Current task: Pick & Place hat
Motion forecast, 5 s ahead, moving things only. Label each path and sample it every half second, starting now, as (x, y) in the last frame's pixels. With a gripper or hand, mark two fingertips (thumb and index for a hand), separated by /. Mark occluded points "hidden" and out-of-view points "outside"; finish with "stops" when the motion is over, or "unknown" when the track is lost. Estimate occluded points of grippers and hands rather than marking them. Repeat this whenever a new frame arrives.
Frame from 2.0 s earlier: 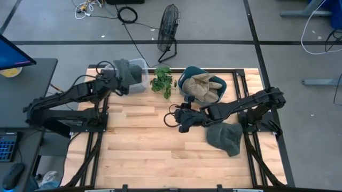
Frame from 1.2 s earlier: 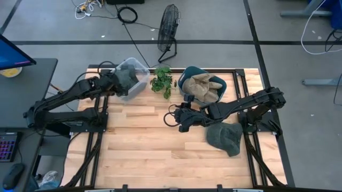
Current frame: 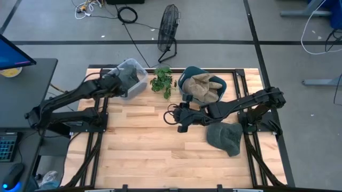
dark green cap: (224, 138) (224, 138) (224, 138) (224, 138) (224, 138) (223, 138) (214, 138) (192, 132) (180, 122) (179, 120) (176, 114)
robot's left gripper: (118, 91)/(118, 91) (121, 80)/(121, 80) (134, 81)/(135, 81) (150, 99)/(152, 102) (158, 107)/(159, 110) (162, 105)/(163, 108) (162, 105)/(163, 108) (160, 111)/(162, 113) (166, 113)/(168, 115) stops
robot's right gripper: (173, 111)/(174, 106) (171, 112)/(172, 106) (192, 121)/(192, 116) (221, 137)/(218, 131) (230, 135)/(224, 127) (222, 139)/(217, 132) (213, 138)/(213, 137) (190, 129)/(190, 129) (181, 120)/(181, 120) (181, 118)/(181, 118) (177, 115)/(177, 115)

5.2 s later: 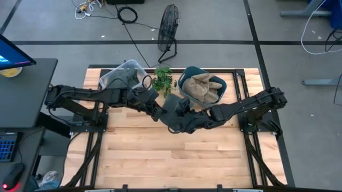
dark green cap: (175, 111) (154, 90) (128, 72) (125, 74) (123, 80) (122, 83) (120, 85) (120, 85) (120, 84) (122, 83) (122, 81)
robot's left gripper: (166, 113)/(167, 113) (150, 93)/(150, 93) (124, 76)/(124, 76) (121, 77)/(121, 77) (125, 86)/(125, 86) (120, 83)/(122, 84) (113, 76)/(120, 78) (120, 74)/(121, 75) (118, 89)/(118, 89) (122, 93)/(122, 93) (128, 76)/(128, 76)
robot's right gripper: (176, 112)/(176, 111) (179, 112)/(180, 107) (179, 113)/(180, 106) (179, 111)/(180, 104) (178, 107)/(180, 101) (178, 107)/(179, 101) (177, 108)/(178, 102) (176, 109)/(177, 102) (176, 109)/(177, 102) (175, 109)/(176, 102) (179, 102)/(180, 95)

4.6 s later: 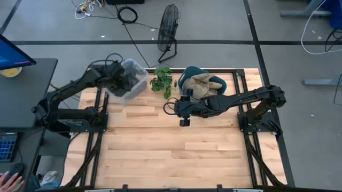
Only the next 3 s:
human hand on the right: outside outside outside outside outside (279, 41)/(278, 44) (261, 23)/(262, 26)
robot's left gripper: (124, 88)/(124, 88) (130, 78)/(130, 78) (131, 96)/(131, 96) (130, 101)/(130, 101) (131, 103)/(131, 103) (131, 105)/(131, 105) (133, 106)/(133, 106)
robot's right gripper: (175, 108)/(176, 102) (182, 99)/(184, 92) (202, 100)/(202, 96) (212, 101)/(212, 100) (214, 103)/(214, 103) (213, 107)/(213, 107) (212, 105)/(212, 105)

